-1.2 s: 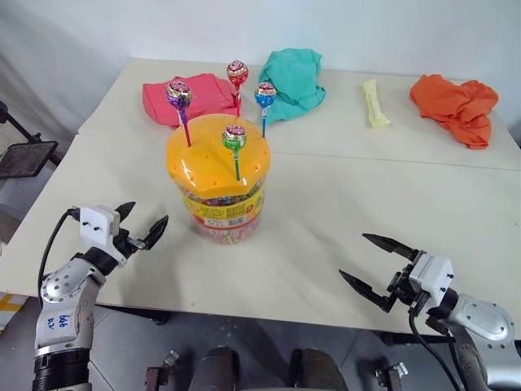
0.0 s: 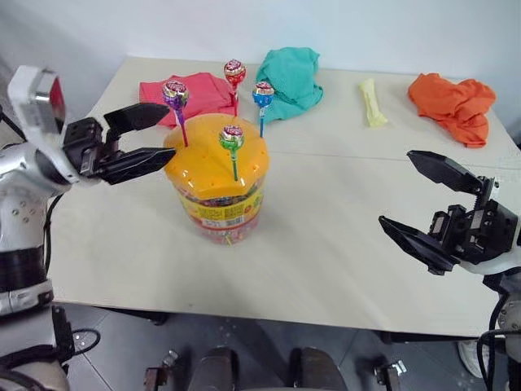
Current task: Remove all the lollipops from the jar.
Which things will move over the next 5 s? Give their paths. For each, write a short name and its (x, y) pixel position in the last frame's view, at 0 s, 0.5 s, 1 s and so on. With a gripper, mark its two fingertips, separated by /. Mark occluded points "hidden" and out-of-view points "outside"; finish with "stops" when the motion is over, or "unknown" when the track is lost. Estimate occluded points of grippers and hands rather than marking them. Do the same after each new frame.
purple lollipop: (177, 104) (164, 94) (128, 160) (99, 230) (114, 238) (108, 240) (111, 239) (107, 242) (105, 242) stops
green lollipop: (232, 145) (229, 145) (223, 145) (218, 146) (218, 146) (223, 133) (303, 103) (389, 215) (354, 218) stops
blue lollipop: (263, 101) (261, 103) (256, 103) (252, 103) (250, 102) (244, 102) (246, 101) (239, 100) (237, 100) stops
red lollipop: (234, 80) (232, 81) (228, 81) (225, 80) (223, 79) (215, 80) (219, 79) (211, 79) stops
left gripper: (170, 108)/(177, 151) (182, 103)/(187, 112) (141, 165)/(144, 168) (92, 221)/(97, 225) (75, 179)/(89, 197) (106, 159)/(117, 191) (124, 175)/(132, 206) (156, 213)/(159, 250) (116, 181)/(126, 212) (112, 178)/(122, 208) (107, 176)/(119, 204)
right gripper: (407, 152)/(379, 218) (403, 159)/(375, 219) (375, 163)/(353, 218) (330, 163)/(316, 215) (251, 150)/(244, 204) (218, 134)/(207, 166) (280, 106)/(276, 113) (388, 205)/(384, 212) (344, 146)/(336, 165) (296, 131)/(290, 146) (247, 117)/(243, 128)

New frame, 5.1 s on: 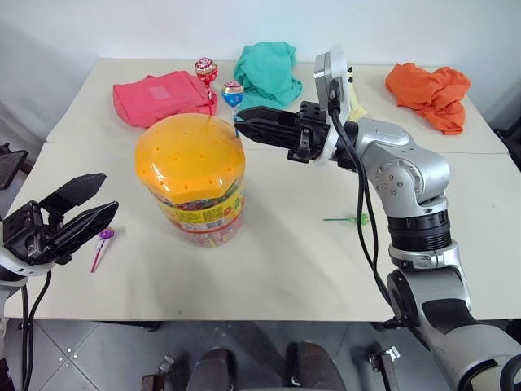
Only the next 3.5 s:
blue lollipop: (233, 101) (262, 76) (332, 112) (408, 210) hidden hidden hidden (423, 222)
red lollipop: (207, 78) (210, 79) (211, 79) (208, 79) (212, 79) (217, 78) (273, 76) (372, 72)
left gripper: (106, 175)/(118, 203) (117, 175)/(127, 205) (146, 196)/(151, 230) (175, 224)/(176, 261) (144, 201)/(151, 233) (113, 178)/(126, 204) (125, 181)/(136, 211) (157, 195)/(164, 233)
right gripper: (238, 114)/(234, 125) (255, 76)/(251, 85) (321, 108)/(317, 112) (388, 198)/(382, 204) (311, 147)/(300, 158) (234, 97)/(218, 113) (270, 86)/(257, 98) (359, 81)/(355, 86)

